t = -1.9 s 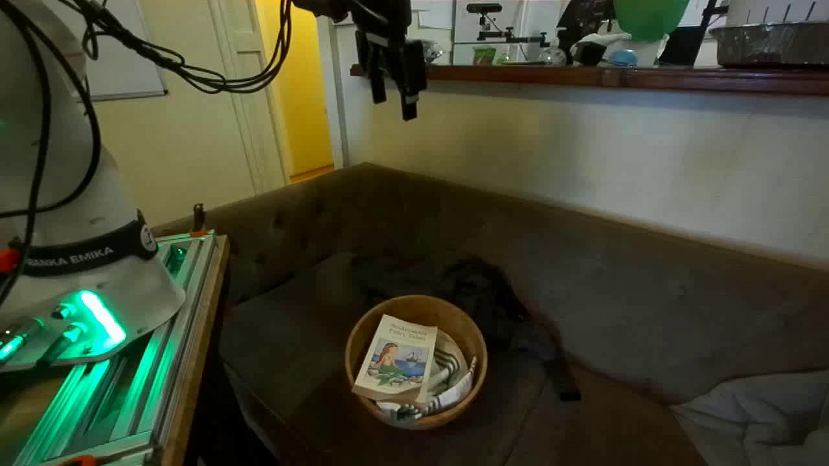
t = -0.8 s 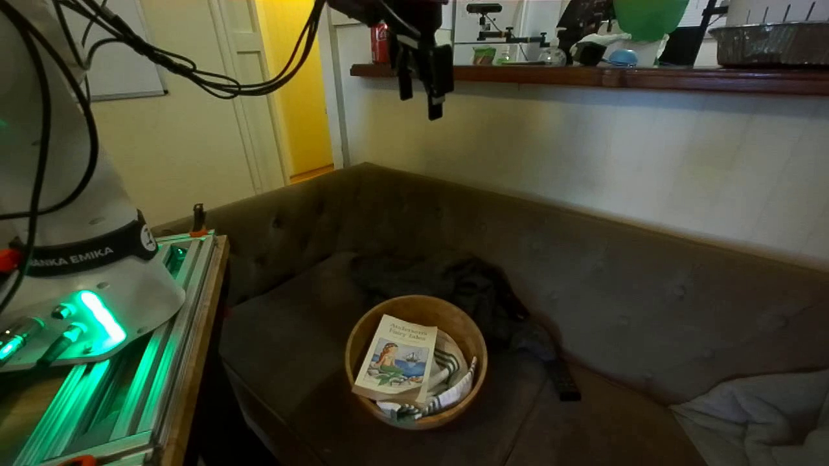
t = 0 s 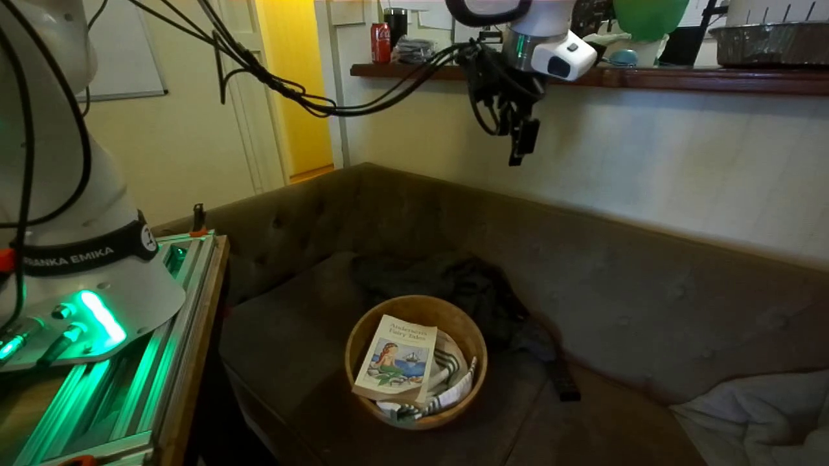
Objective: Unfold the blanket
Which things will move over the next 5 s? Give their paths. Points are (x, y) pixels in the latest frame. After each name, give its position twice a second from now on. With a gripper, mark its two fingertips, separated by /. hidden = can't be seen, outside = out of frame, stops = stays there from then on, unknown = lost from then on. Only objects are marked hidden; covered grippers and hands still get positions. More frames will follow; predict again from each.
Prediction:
gripper: (515, 165)/(504, 137) (528, 201)/(528, 172) (522, 202)/(523, 174) (515, 223)/(520, 196) (503, 252)/(516, 228) (504, 269)/(519, 246) (510, 272)/(531, 253) (498, 290)/(523, 276) (501, 297)/(526, 284) (497, 295)/(522, 283) (515, 291)/(545, 279)

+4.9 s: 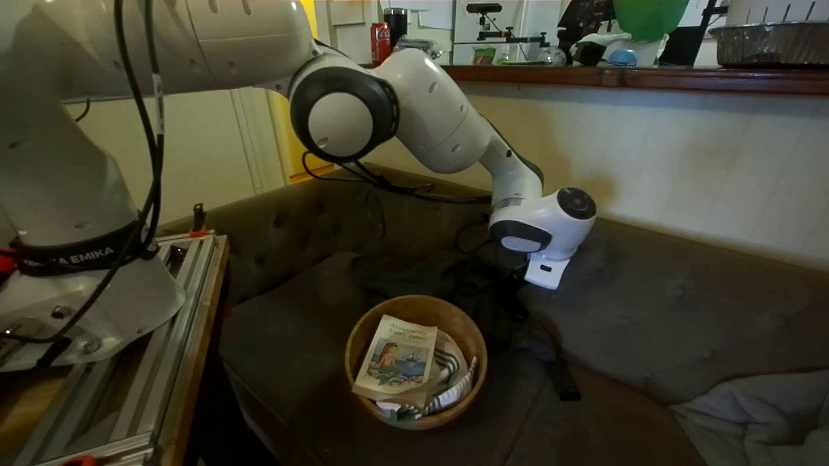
gripper: (514, 292)/(543, 280) (501, 296)/(532, 287) (494, 299)/(525, 294) (487, 291)/(518, 286) (486, 289)/(508, 287) (495, 294)/(502, 293) (519, 308)/(520, 308) (506, 299)/(507, 299) (463, 279)/(463, 279) (436, 266)/(437, 265) (441, 269)/(446, 266)

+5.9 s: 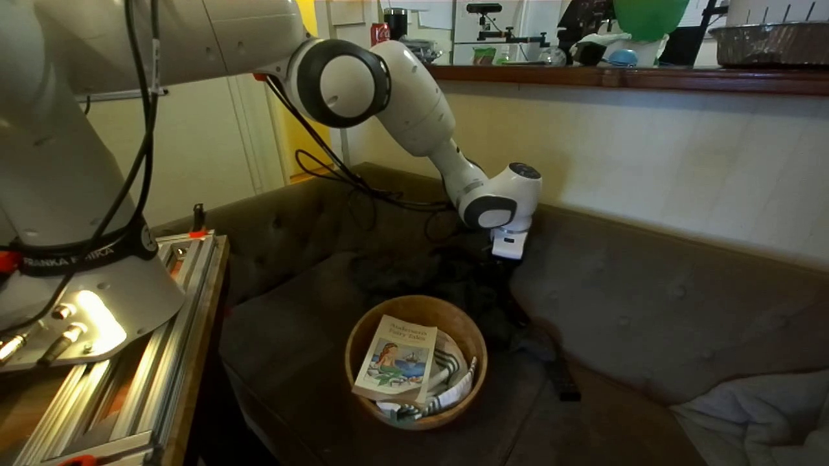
gripper: (483, 290)/(506, 278) (496, 283)/(524, 270) (506, 269)/(533, 253) (492, 275)/(519, 264) (482, 281)/(510, 274) (480, 290)/(510, 290) (483, 287)/(513, 286) (481, 293)/(511, 291) (481, 293)/(511, 290) (476, 284)/(504, 278) (471, 282)/(499, 278)

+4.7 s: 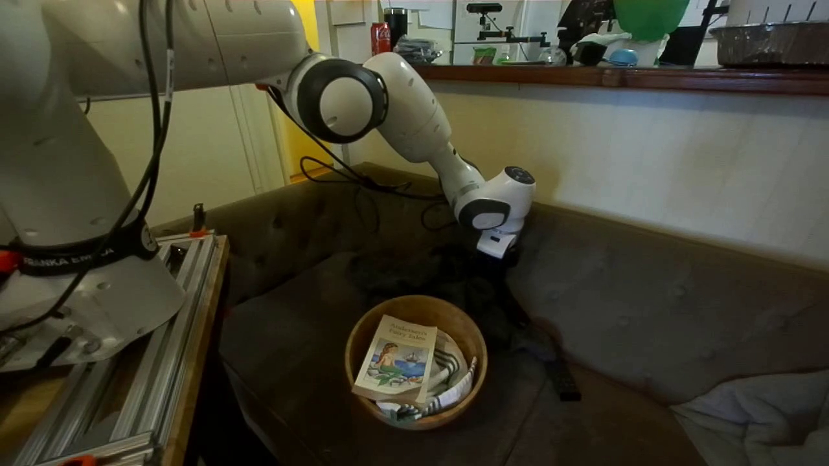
gripper: (472, 282)/(499, 277) (474, 283)/(503, 280) (477, 288)/(498, 287) (478, 289)/(483, 289) (479, 285)/(488, 285) (483, 282)/(507, 280) (472, 285)/(501, 284) (462, 287)/(490, 289) (443, 285)/(467, 287) (411, 273)/(425, 277) (404, 270)/(406, 271)

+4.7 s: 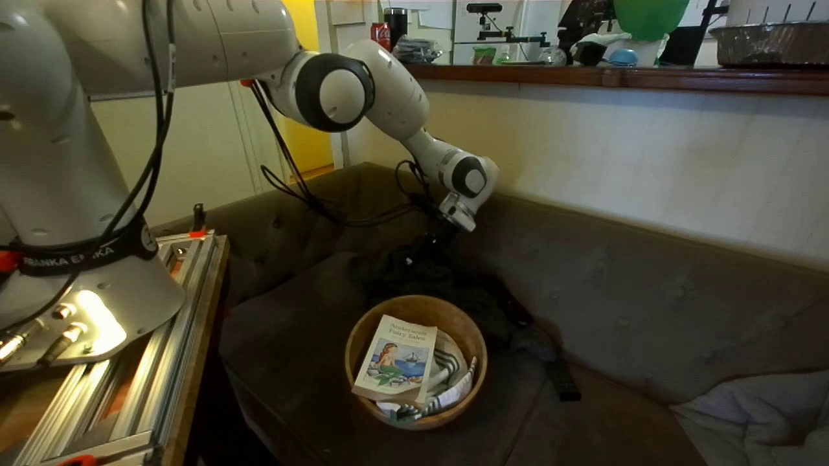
dark blanket: (452, 293) (451, 292) (449, 291) (447, 289) (443, 284) (440, 281) (442, 286) stops
gripper: (405, 273)/(413, 276) (404, 264)/(404, 265) (406, 260)/(406, 261) (398, 241)/(398, 241) (383, 220)/(382, 220) (396, 201)/(391, 207) (400, 180)/(392, 196) (394, 188)/(395, 204) (402, 225)/(410, 239) (422, 235)/(428, 246) (472, 253)/(469, 254)

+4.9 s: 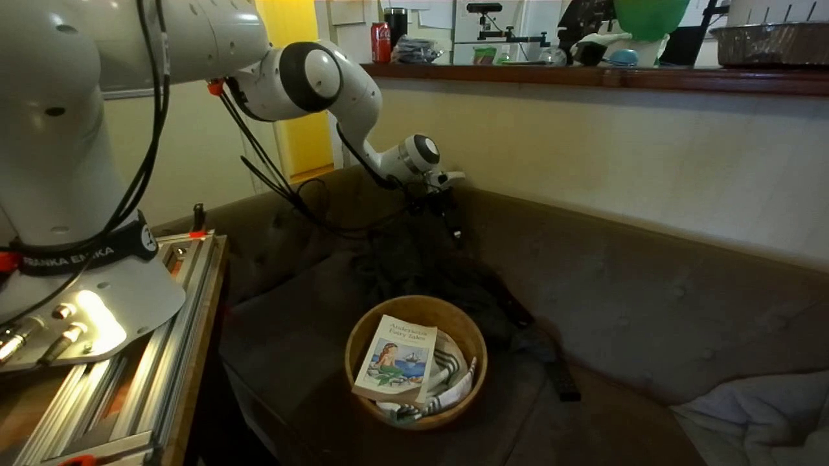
gripper: (462, 244)/(462, 248) (496, 283)/(486, 280) (497, 269)/(485, 266) (503, 267)/(485, 262) (486, 275)/(469, 268) (474, 278)/(462, 270) (482, 272)/(469, 261) (490, 282)/(478, 268) (491, 282)/(479, 268) (499, 288)/(483, 276) (507, 288)/(488, 277)

